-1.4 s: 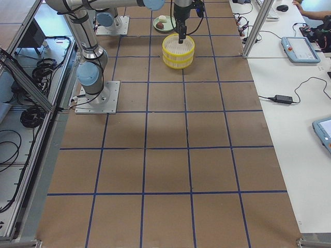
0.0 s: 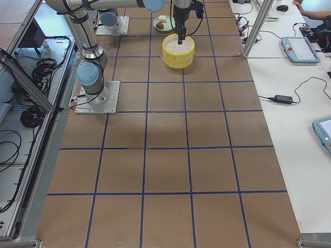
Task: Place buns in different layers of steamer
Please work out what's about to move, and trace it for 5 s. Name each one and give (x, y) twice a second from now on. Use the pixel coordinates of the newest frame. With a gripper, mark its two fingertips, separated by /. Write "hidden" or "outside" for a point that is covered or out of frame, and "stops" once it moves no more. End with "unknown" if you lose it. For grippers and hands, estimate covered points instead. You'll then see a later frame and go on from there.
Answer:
yellow steamer layer: (178, 48) (178, 48) (178, 48) (178, 48) (178, 48) (178, 48) (178, 48) (181, 52) (183, 56) (186, 60) (185, 69)
white bun: (162, 19) (162, 19) (162, 19) (162, 19) hidden hidden hidden hidden hidden (182, 4) (185, 14)
robot's left gripper: outside outside/(166, 6) (165, 7)/(164, 14) (162, 11)/(161, 19) (162, 14)/(161, 21) (162, 17)/(161, 19) (166, 14)/(166, 15) (175, 4)/(175, 5) (178, 1)/(178, 2) (181, 3)/(181, 4) (184, 12)/(184, 13)
robot's right gripper: (177, 33)/(180, 44) (178, 32)/(181, 44) (182, 33)/(185, 44) (187, 35)/(189, 45) (185, 43)/(187, 52) (181, 50)/(183, 58) (179, 56)/(180, 59) (179, 58)/(179, 58) (181, 57)/(181, 57) (187, 69)/(187, 70) (188, 78)/(188, 79)

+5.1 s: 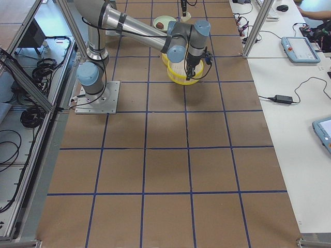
yellow steamer layer: (185, 71) (185, 74) (184, 77) (184, 80) (184, 73) (185, 65) (185, 57) (183, 51) (182, 50) (180, 48) (179, 47)
robot's left gripper: (184, 16)/(184, 16) (181, 35)/(181, 35) (179, 41)/(179, 42) (182, 28)/(184, 35) (179, 7)/(179, 15) (168, 9)/(167, 17) (162, 12)/(160, 20) (162, 16)/(160, 24) (162, 19)/(161, 27) (160, 21)/(159, 28) (160, 23)/(160, 26)
robot's right gripper: (187, 79)/(188, 80) (187, 86)/(187, 87) (187, 88)/(187, 89) (187, 88)/(187, 89) (187, 85)/(188, 86) (187, 76)/(187, 77) (184, 65)/(184, 65) (180, 59)/(180, 60) (177, 54)/(177, 55) stops

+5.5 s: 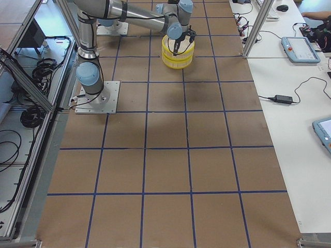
robot's left gripper: (169, 17)/(169, 18) (175, 8)/(175, 8) (176, 4)/(176, 5) (177, 2)/(177, 2) (178, 0)/(178, 1) (178, 0)/(178, 1) (178, 1)/(178, 2) (179, 10)/(179, 10) (183, 30)/(183, 31) (179, 36)/(179, 40) (179, 18)/(179, 25)
robot's right gripper: (175, 55)/(175, 55) (174, 56)/(174, 56) (174, 56)/(174, 57) (175, 56)/(174, 57) (174, 56)/(174, 57) (176, 54)/(175, 59) (185, 49)/(184, 58) (187, 36)/(186, 46) (181, 32)/(181, 42) stops

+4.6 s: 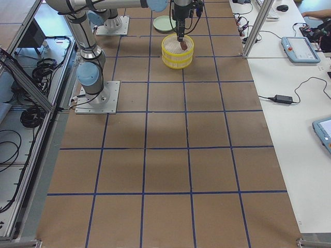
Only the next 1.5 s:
robot's left gripper: (178, 36)/(179, 40) (179, 12)/(179, 19) outside outside

